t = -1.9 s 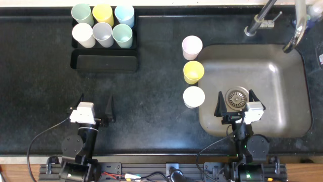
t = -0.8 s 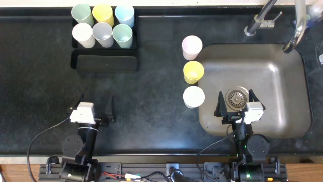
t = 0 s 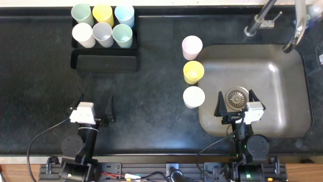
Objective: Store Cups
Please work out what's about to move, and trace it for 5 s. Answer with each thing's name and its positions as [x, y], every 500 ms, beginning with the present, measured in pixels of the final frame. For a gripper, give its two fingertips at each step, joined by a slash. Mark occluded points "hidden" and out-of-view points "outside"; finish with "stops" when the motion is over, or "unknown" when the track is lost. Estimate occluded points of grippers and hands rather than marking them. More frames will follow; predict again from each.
pink cup: [192, 48] [192, 48] [192, 48] [192, 48] [192, 48] [192, 48] [187, 45] [176, 38] [164, 31] [114, 51] [80, 58]
robot's left gripper: [83, 94]/[109, 96] [83, 94]/[110, 96] [84, 59]/[113, 65] [140, 30]/[167, 32] [157, 43]/[182, 39] [170, 48]/[194, 43] [166, 51]/[189, 46] [171, 49]/[185, 46] [171, 44]/[171, 44] [73, 48]/[73, 48] [73, 68]/[73, 68]

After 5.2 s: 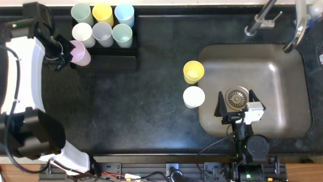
yellow cup: [193, 72] [193, 72] [193, 72] [193, 72] [193, 72] [193, 72] [193, 72] [193, 72] [193, 72] [169, 65] [145, 58]
robot's left gripper: [69, 62]/[69, 61] [71, 61]/[71, 60] [73, 61]/[73, 61] [72, 61]/[72, 61] [67, 66]/[77, 55] [68, 66]/[84, 48] [152, 57]/[178, 52] [166, 80]/[191, 75] [167, 80]/[191, 74] [178, 71]/[178, 71] [168, 68]/[168, 68]

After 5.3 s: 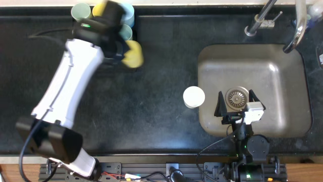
yellow cup: [130, 54] [97, 52] [97, 50] [99, 52] [100, 55] stops
robot's left gripper: [123, 58]/[123, 58] [87, 58]/[87, 58] [88, 55]/[88, 55] [90, 57]/[90, 57] [90, 62]/[93, 58] [87, 70]/[101, 52] [54, 89]/[74, 65] [67, 93]/[92, 87] [77, 94]/[104, 94] stops

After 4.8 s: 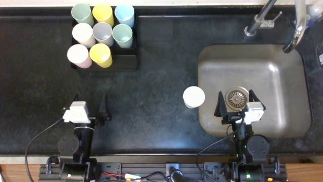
white cup: [194, 97] [194, 97] [194, 97] [194, 97] [194, 97] [195, 96] [186, 76] [152, 44] [122, 41] [124, 49] [125, 53]
robot's right gripper: [222, 93]/[250, 91] [222, 93]/[250, 91] [224, 91]/[254, 89] [208, 96]/[236, 86] [204, 96]/[225, 84] [203, 95]/[220, 85] [204, 89]/[204, 89] [159, 20]/[159, 20] [134, 37]/[134, 37] [134, 46]/[134, 46] [135, 50]/[135, 50]

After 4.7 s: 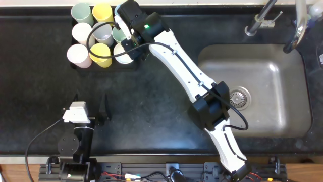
robot's right gripper: [135, 48]/[135, 48] [135, 50]/[135, 50] [137, 51]/[137, 51] [136, 53]/[138, 51] [130, 59]/[148, 44] [131, 32]/[153, 17] [216, 27]/[252, 21] [233, 86]/[264, 89] [233, 97]/[262, 101] [238, 90]/[264, 97] [238, 89]/[264, 96]

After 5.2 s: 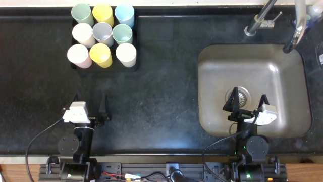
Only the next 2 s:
robot's right gripper: [238, 89]/[264, 96] [225, 92]/[254, 92] [223, 93]/[251, 91] stops

